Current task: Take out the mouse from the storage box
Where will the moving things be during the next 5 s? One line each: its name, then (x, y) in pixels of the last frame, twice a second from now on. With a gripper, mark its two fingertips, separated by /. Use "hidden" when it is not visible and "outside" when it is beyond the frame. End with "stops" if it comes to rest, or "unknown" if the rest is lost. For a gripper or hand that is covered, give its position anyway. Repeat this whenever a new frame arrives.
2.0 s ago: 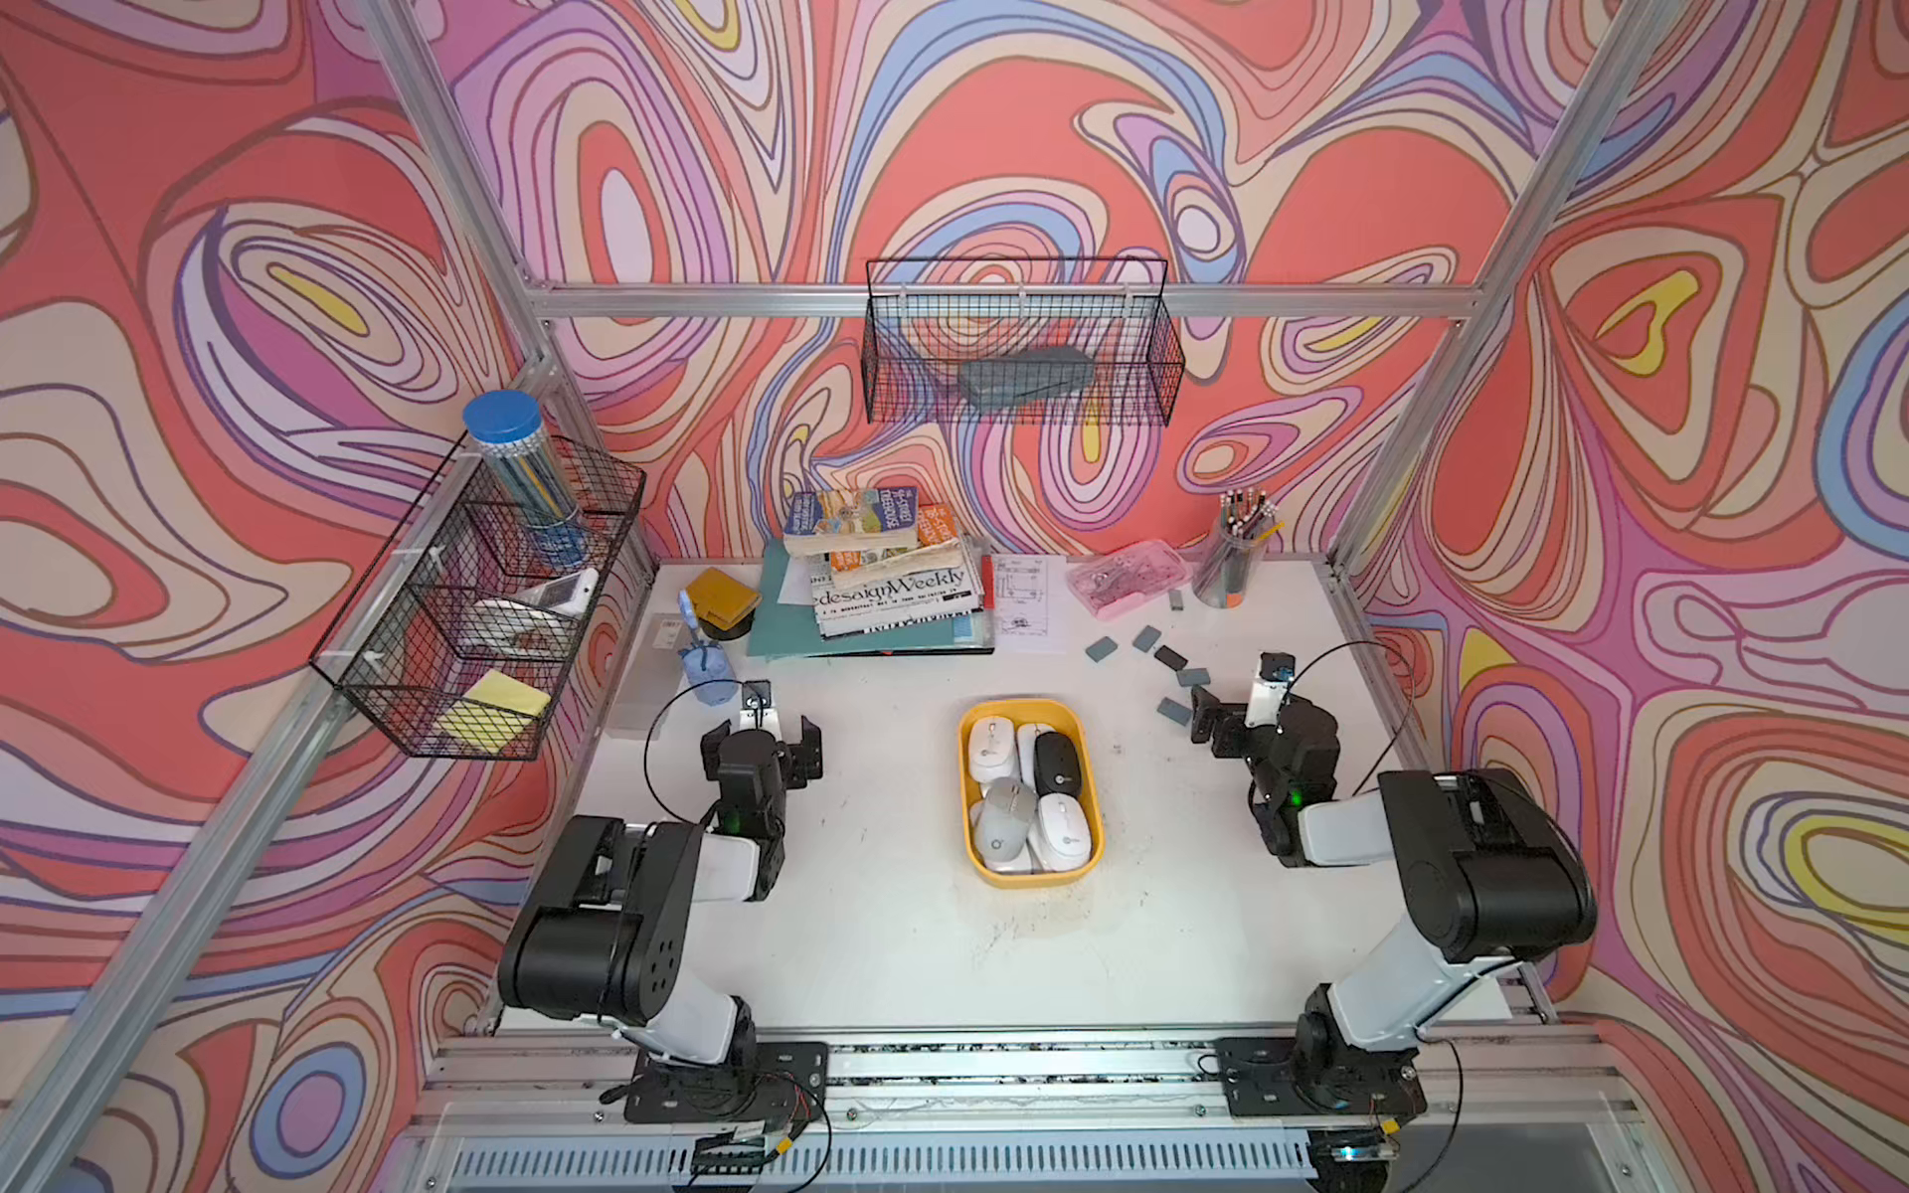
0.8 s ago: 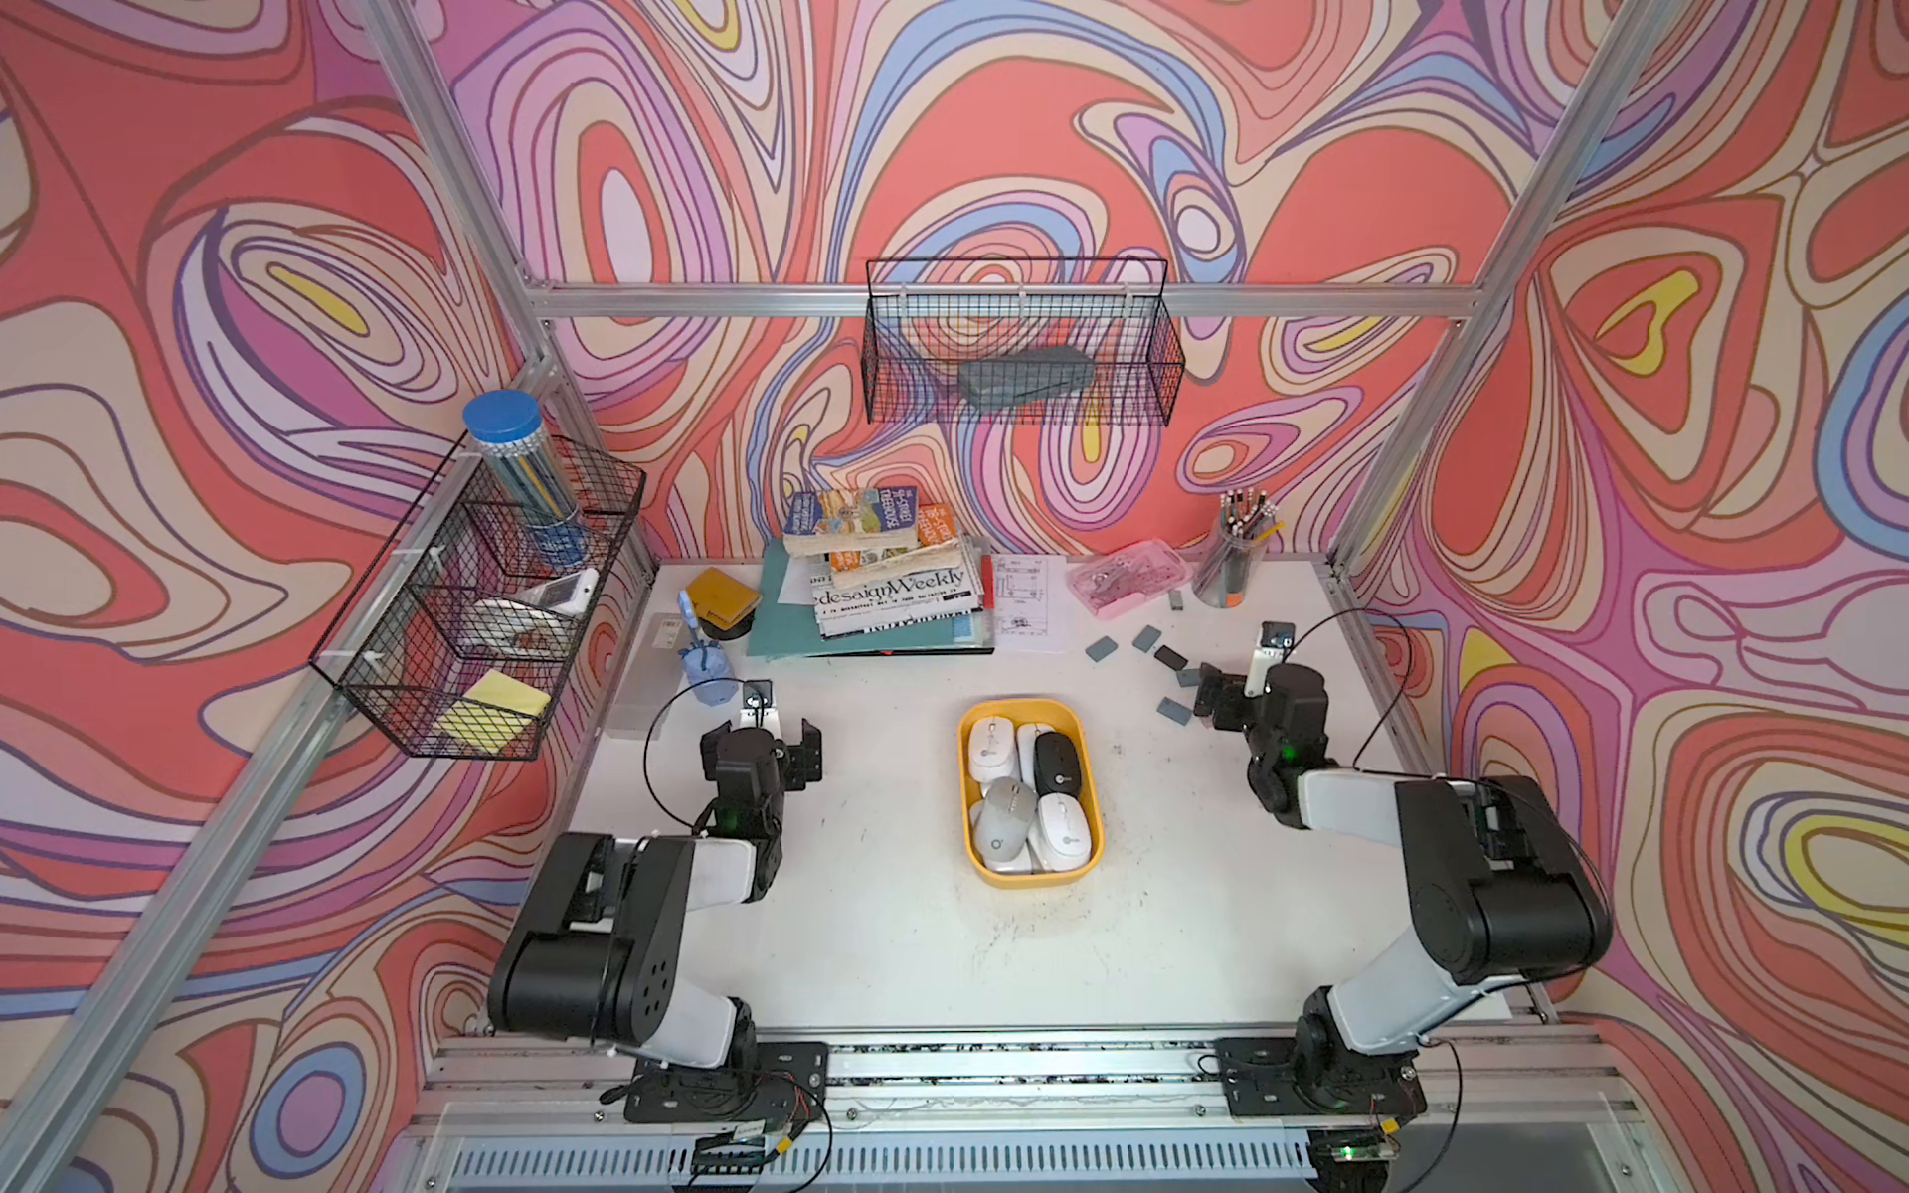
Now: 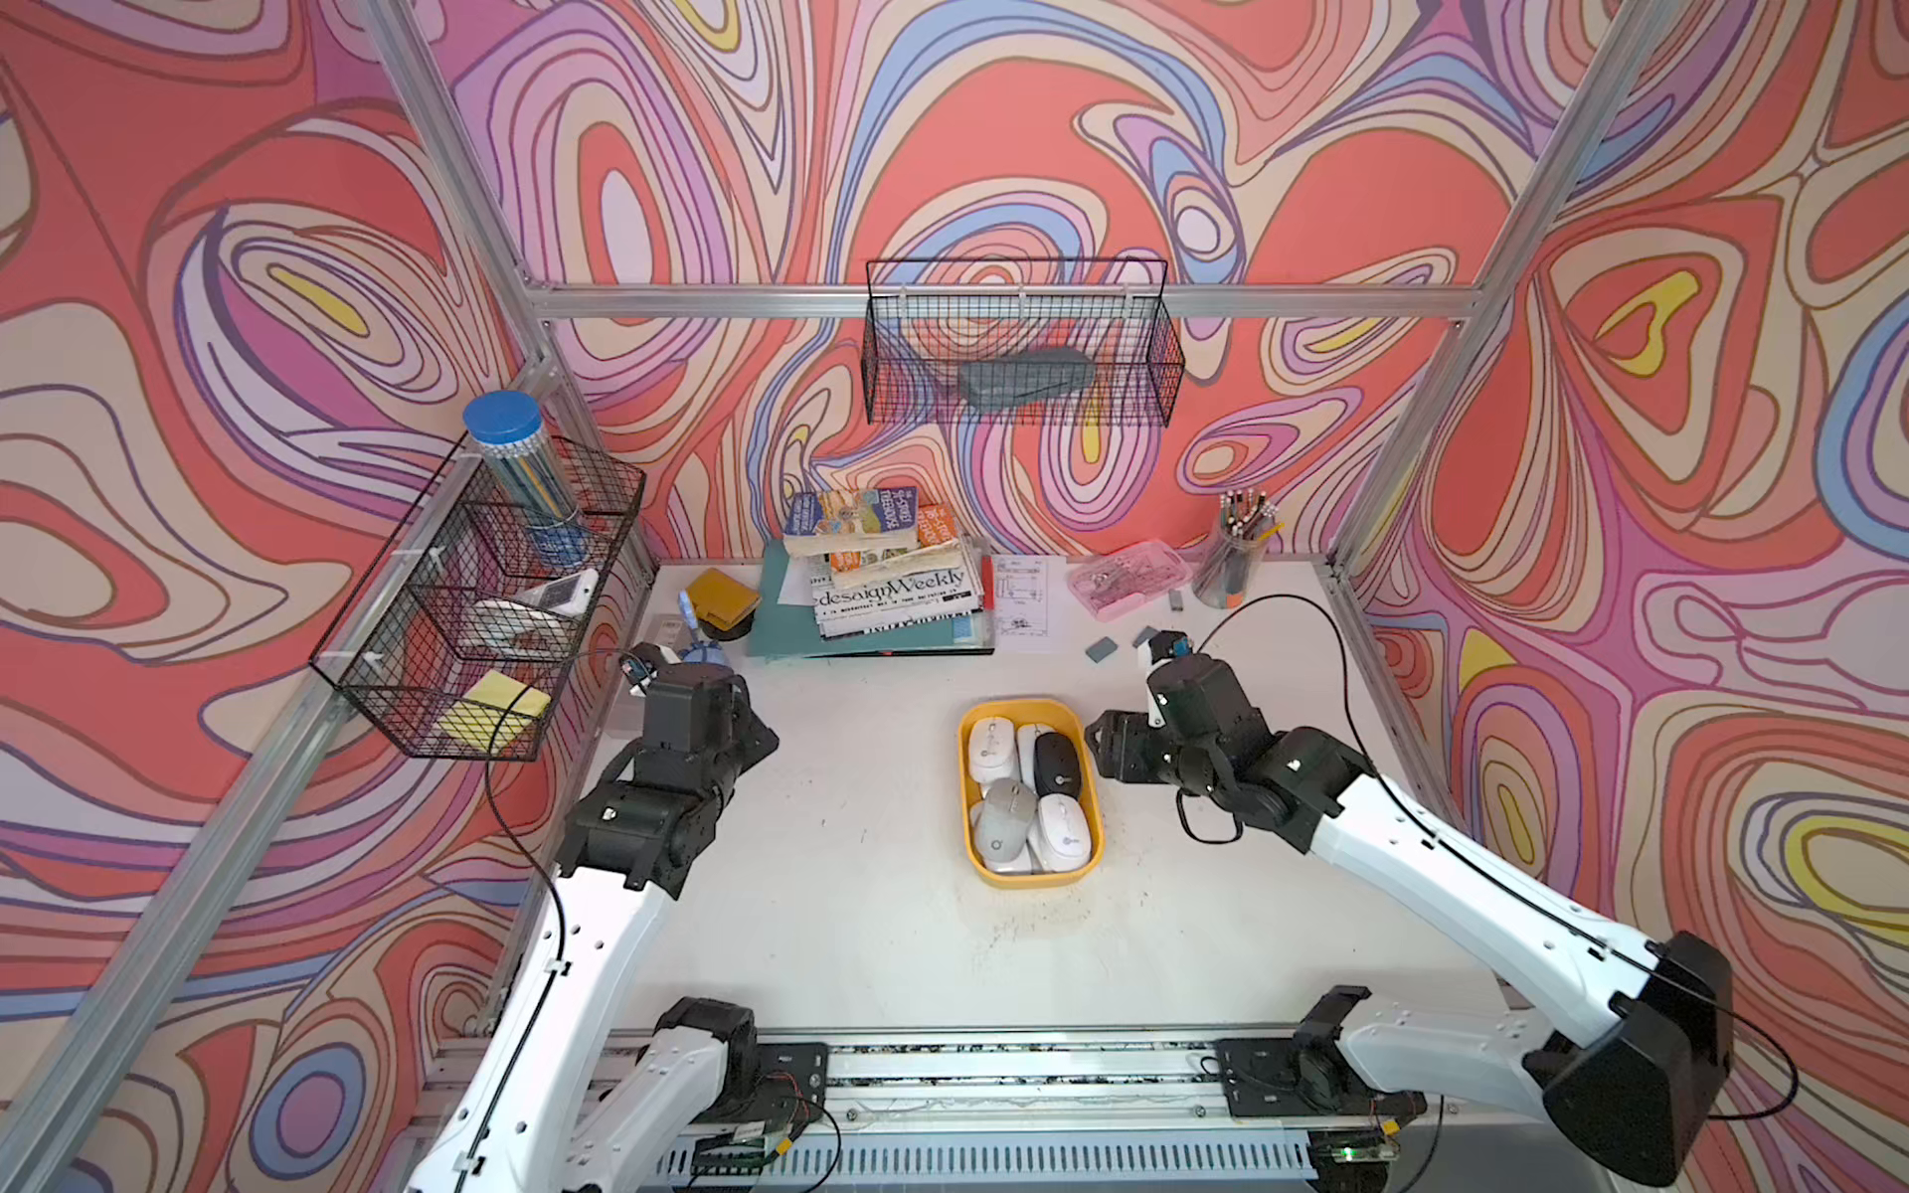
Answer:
grey mouse: (1005, 817) (1005, 817) hidden hidden hidden hidden hidden hidden (1050, 772) hidden hidden
left gripper: (716, 725)/(773, 737) (716, 769)/(767, 789) (713, 784)/(761, 802) (713, 784)/(764, 802) (713, 784)/(764, 802) (715, 787)/(766, 804) (716, 787)/(767, 805) (716, 787)/(767, 805) (718, 786)/(769, 805) (766, 785)/(805, 814) (876, 786)/(886, 837)
right gripper: (1092, 772)/(1095, 722) (994, 836)/(1010, 782) (966, 844)/(981, 790) (960, 838)/(981, 787) (960, 838)/(981, 787) (960, 838)/(981, 787) (955, 843)/(976, 791) (985, 826)/(1009, 775) (1083, 814)/(1104, 761) (1163, 830)/(1177, 773) (1163, 817)/(1183, 766)

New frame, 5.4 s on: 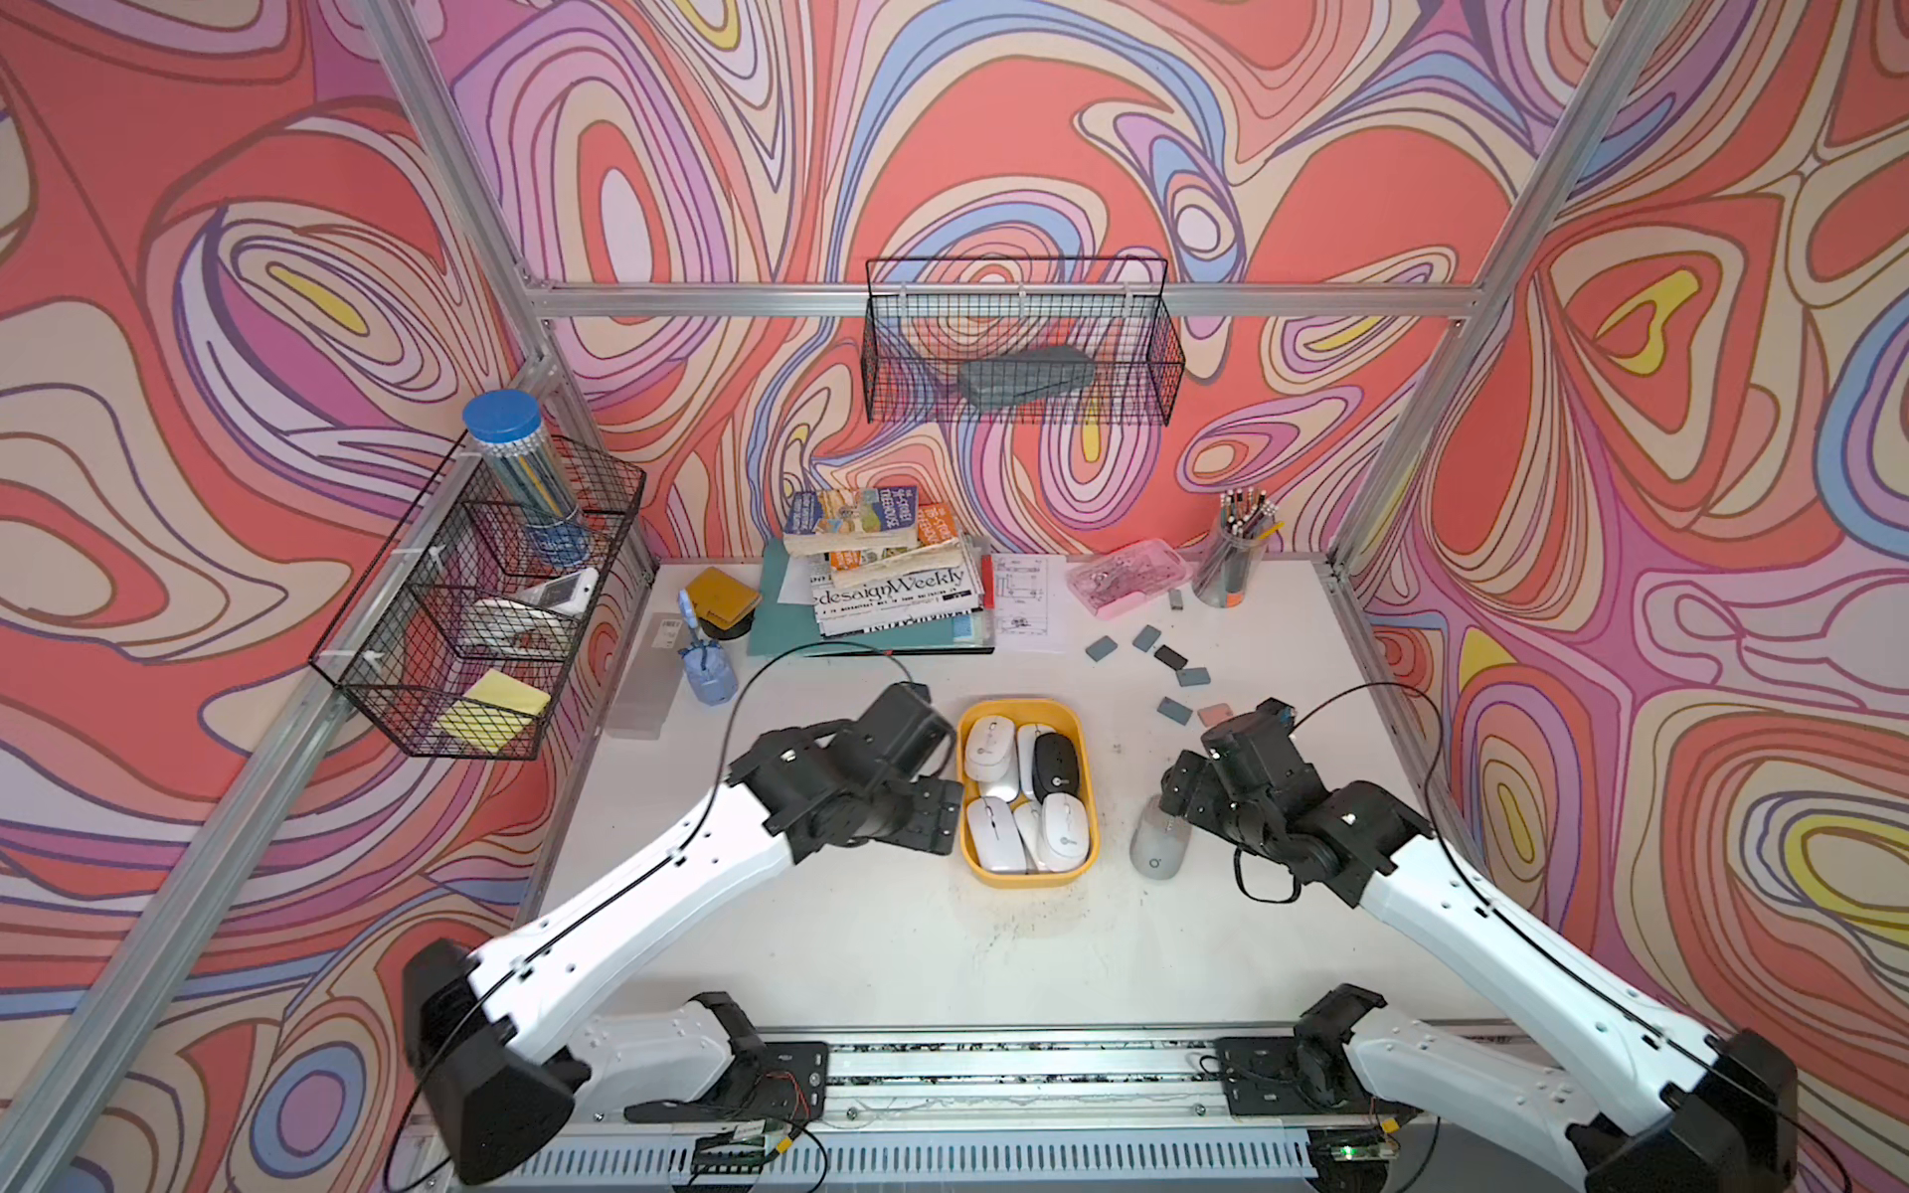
left gripper: (958, 787)/(946, 853) (1067, 765)/(1047, 825) (1102, 811)/(1083, 868) (1110, 802)/(1098, 859) (1107, 801)/(1094, 857) (1093, 808)/(1075, 862) (1099, 808)/(1083, 864) (1103, 817)/(1088, 871) (1093, 822)/(1076, 874) (1081, 804)/(1063, 855) (998, 810)/(949, 840)
right gripper: (1163, 808)/(1187, 761) (1183, 819)/(1204, 769) (1198, 831)/(1219, 781) stops

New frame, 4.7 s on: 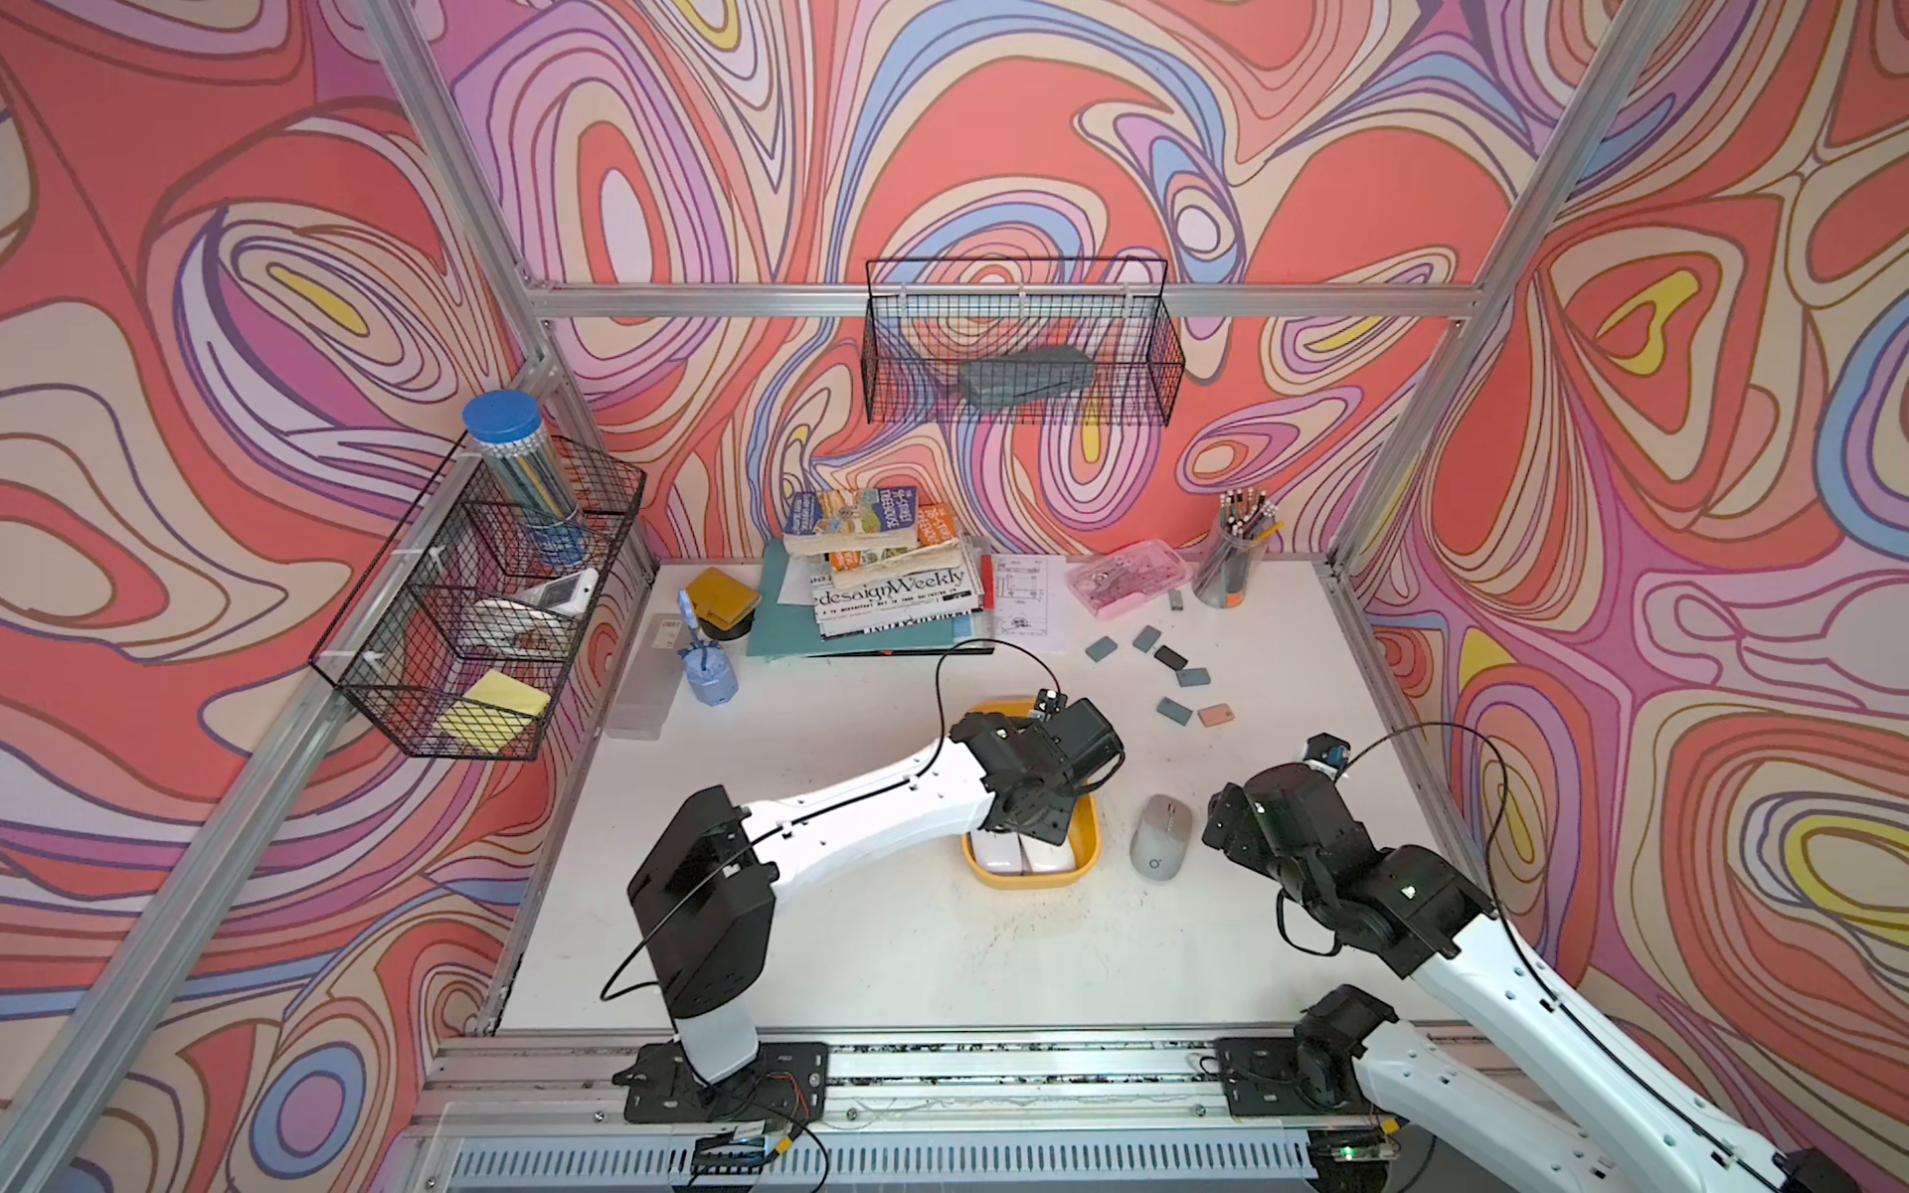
slim white mouse: (1044, 838) (1044, 838) (1044, 838) (1044, 838) (1044, 838) (1044, 838) (1044, 838) (1044, 838) (1043, 841) (1043, 840) (1067, 805)
left gripper: (1077, 793)/(1059, 844) (945, 821)/(875, 837) (913, 829)/(833, 846) (921, 835)/(813, 864) (878, 750)/(889, 811) (853, 768)/(858, 838) (853, 780)/(856, 851) stops
right gripper: (1205, 838)/(1226, 787) (1195, 838)/(1216, 785) (1193, 846)/(1211, 793) (1157, 836)/(1175, 785) (1019, 833)/(1023, 774) (993, 846)/(985, 789) (1007, 867)/(995, 810) (1005, 870)/(1036, 835) (1005, 869)/(1064, 848) (1009, 858)/(1069, 837) (1032, 821)/(1093, 805)

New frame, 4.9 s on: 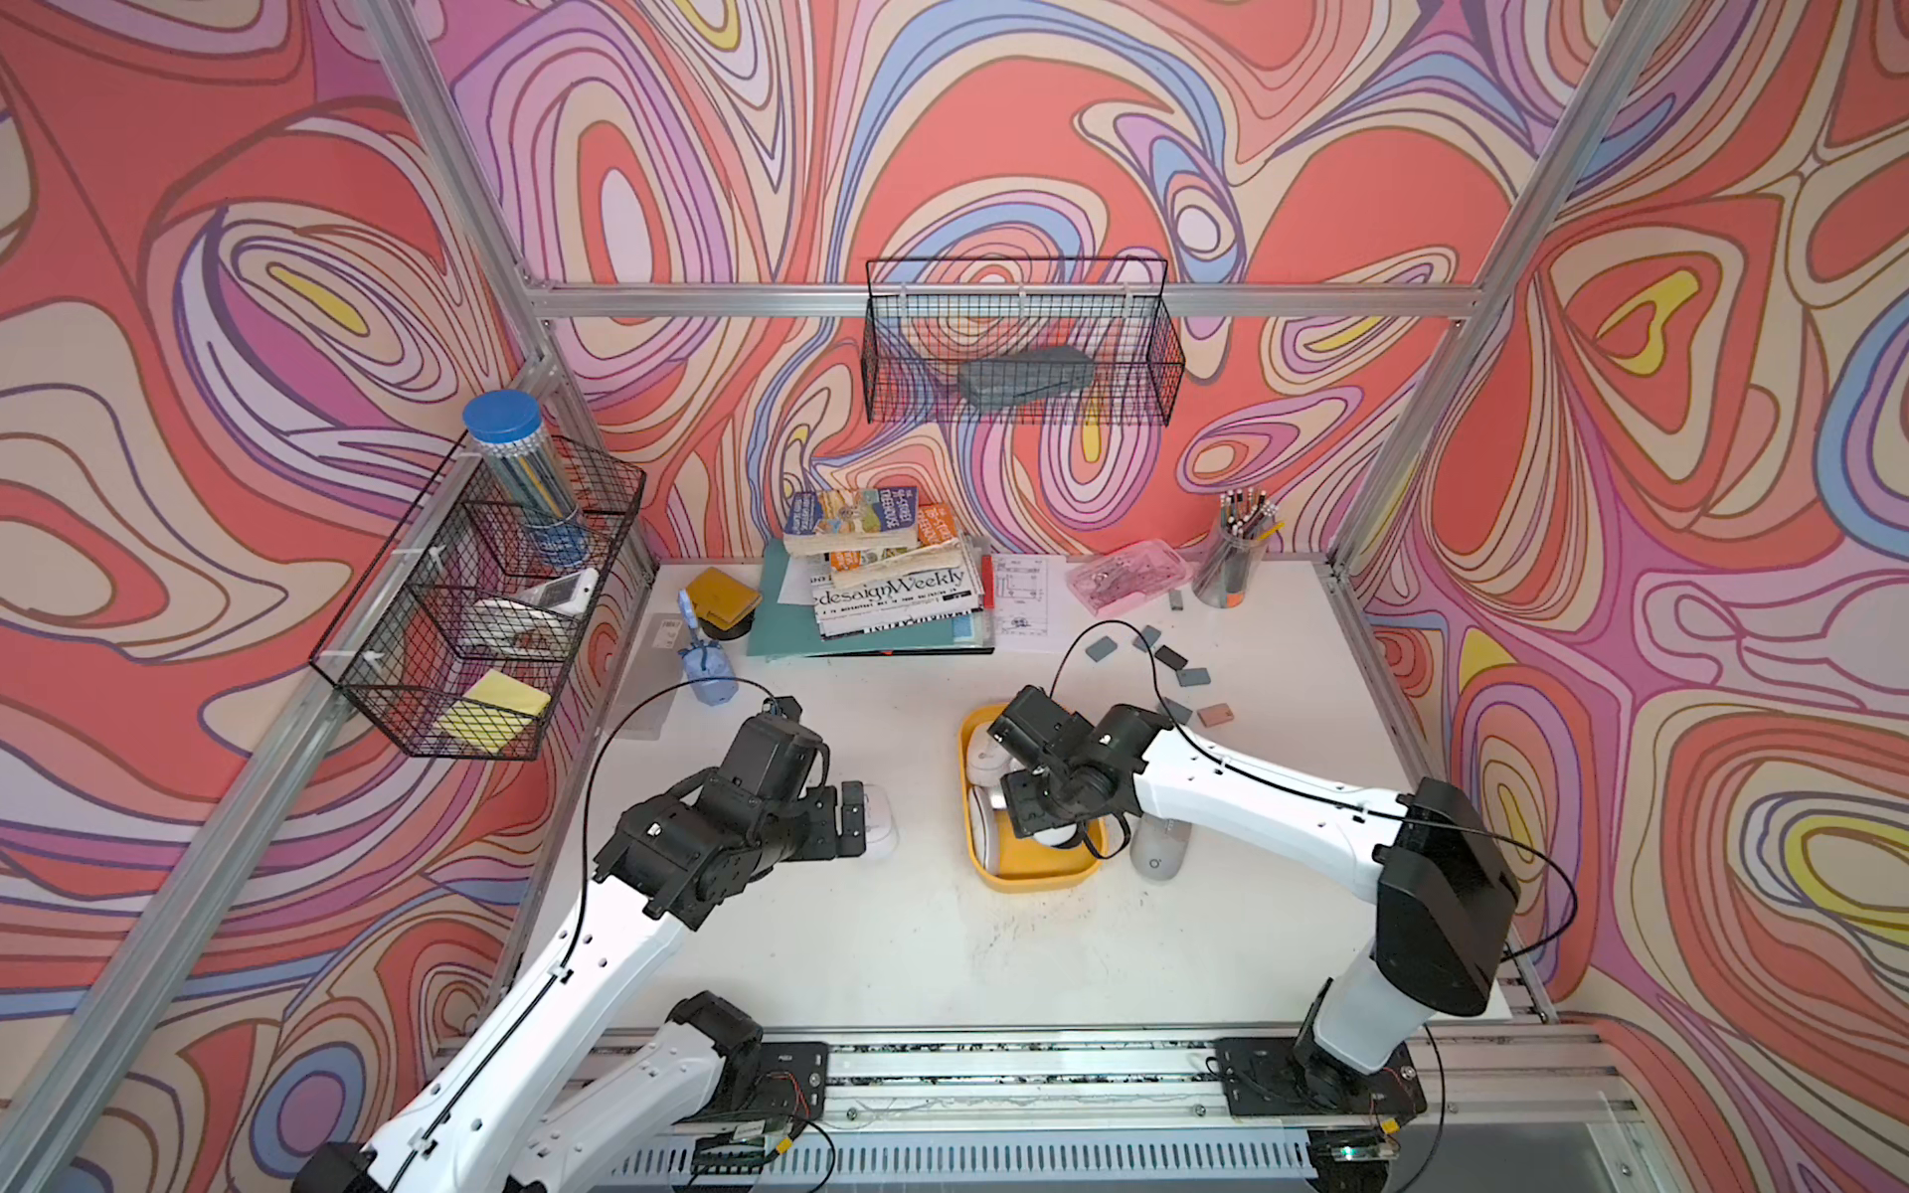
slim white mouse: (1053, 814) (1154, 743) (1132, 753) (1127, 746) hidden hidden hidden (1127, 746) stops
right gripper: (1017, 832)/(1080, 814) (1125, 746)/(1181, 749) (1102, 759)/(1160, 765) (1079, 760)/(1129, 754) (1006, 792)/(1015, 744) (967, 787)/(1019, 767) (953, 775)/(1020, 768) (969, 759)/(1029, 760) (966, 752)/(1026, 755) (968, 759)/(1026, 762) (976, 766)/(1029, 768)

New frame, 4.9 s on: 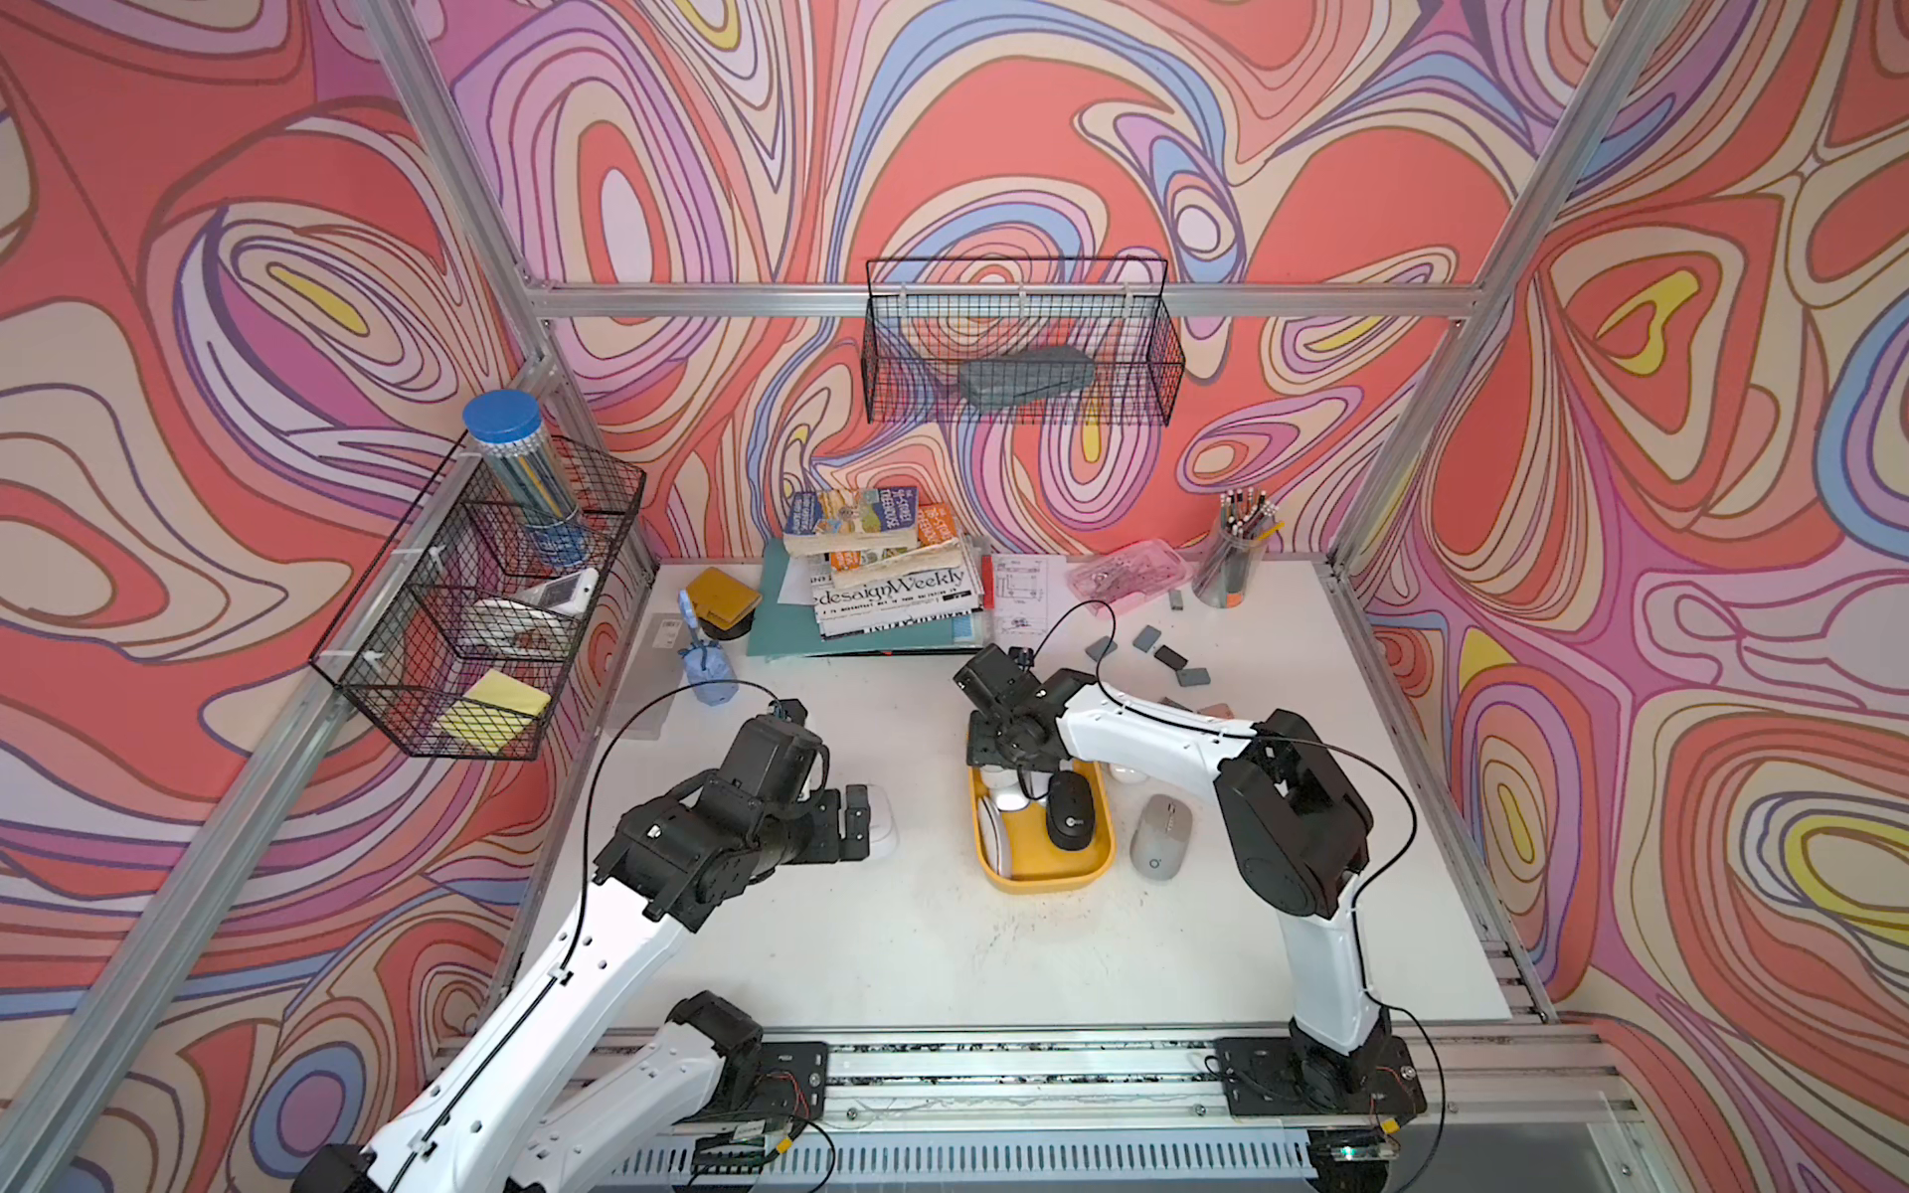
small white mouse: (996, 758) hidden hidden hidden hidden hidden (1232, 769) (1228, 788) (1226, 799) hidden hidden
right gripper: (972, 764)/(1026, 767) (990, 775)/(1041, 775) (986, 778)/(1039, 778) (986, 781)/(1039, 781) (1024, 779)/(1077, 783) (1114, 767)/(1166, 781) (1205, 755)/(1256, 778) (1201, 773)/(1254, 799) (1141, 788)/(1175, 783) (1028, 808)/(1035, 755) (989, 830)/(1006, 789)

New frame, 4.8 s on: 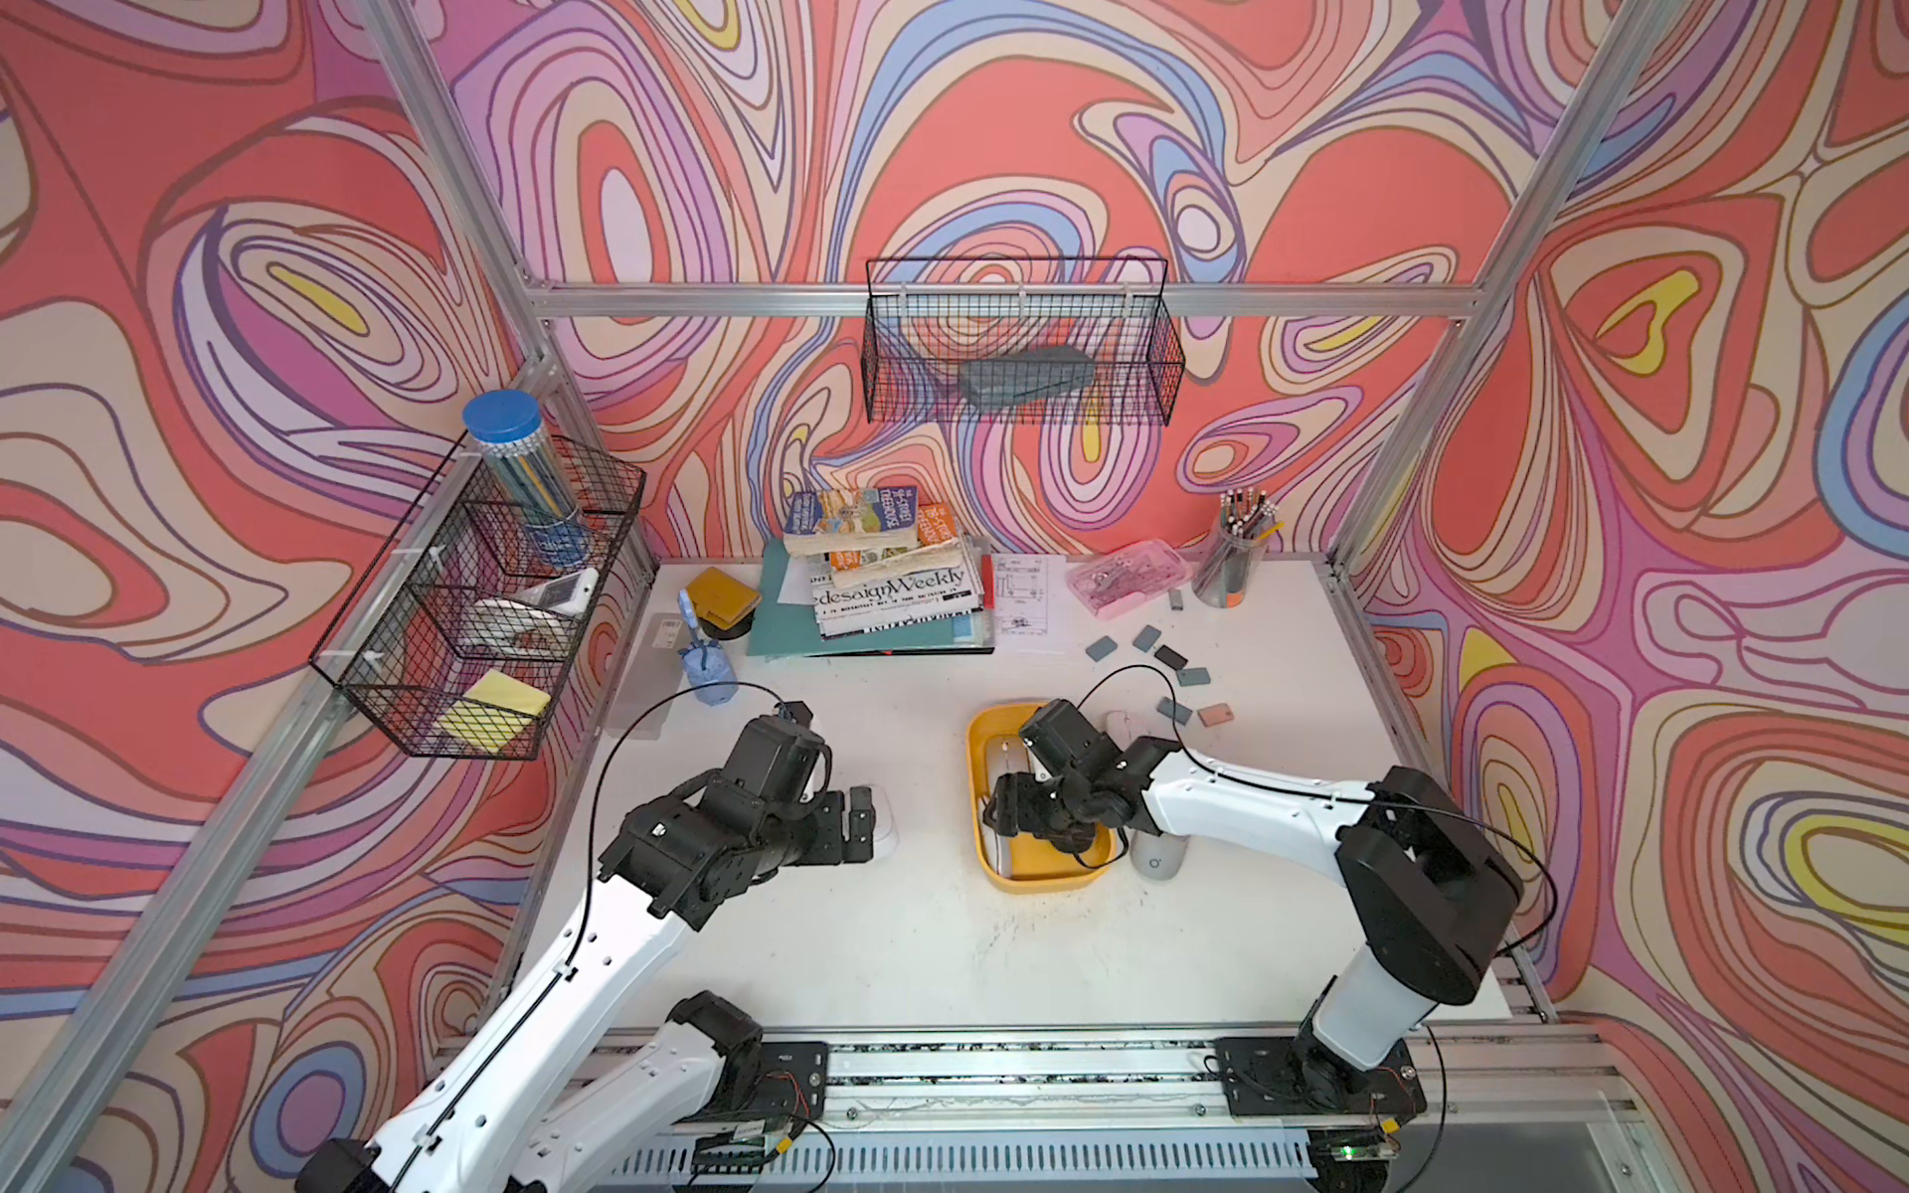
white mouse with scroll wheel: (996, 835) (1003, 839) (1009, 843) (1024, 830) (1044, 805) (1165, 839) (1212, 887) (1211, 910) stops
right gripper: (990, 829)/(999, 778) (988, 832)/(1015, 806) (985, 834)/(1031, 833) (994, 825)/(1049, 832) (1011, 808)/(1068, 811) (1135, 840)/(1191, 852) (1181, 878)/(1241, 895) (1173, 891)/(1246, 914) (1113, 864)/(1159, 856) (1033, 833)/(1038, 781) (1005, 837)/(1040, 810)

